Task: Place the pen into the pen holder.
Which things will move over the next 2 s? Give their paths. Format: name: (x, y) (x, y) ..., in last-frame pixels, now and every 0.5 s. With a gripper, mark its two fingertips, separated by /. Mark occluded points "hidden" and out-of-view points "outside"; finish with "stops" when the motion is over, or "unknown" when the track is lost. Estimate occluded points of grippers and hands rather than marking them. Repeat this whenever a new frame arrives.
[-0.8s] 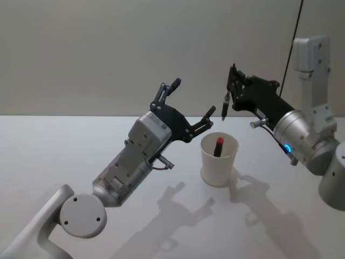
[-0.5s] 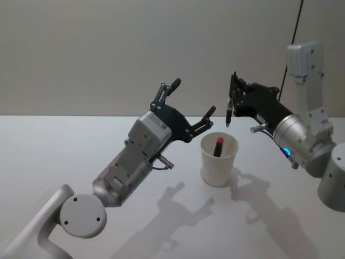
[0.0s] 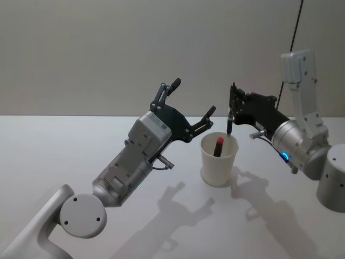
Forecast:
black and silver pen: (231, 110) (219, 145) (217, 145) (214, 146) (211, 147)
black pen with red end: (217, 155) (217, 155) (220, 153) (223, 151) (226, 149)
right gripper: (231, 86)/(235, 86) (224, 99)/(238, 94) (222, 101)/(241, 94) (219, 102)/(245, 93) (216, 104)/(249, 93)

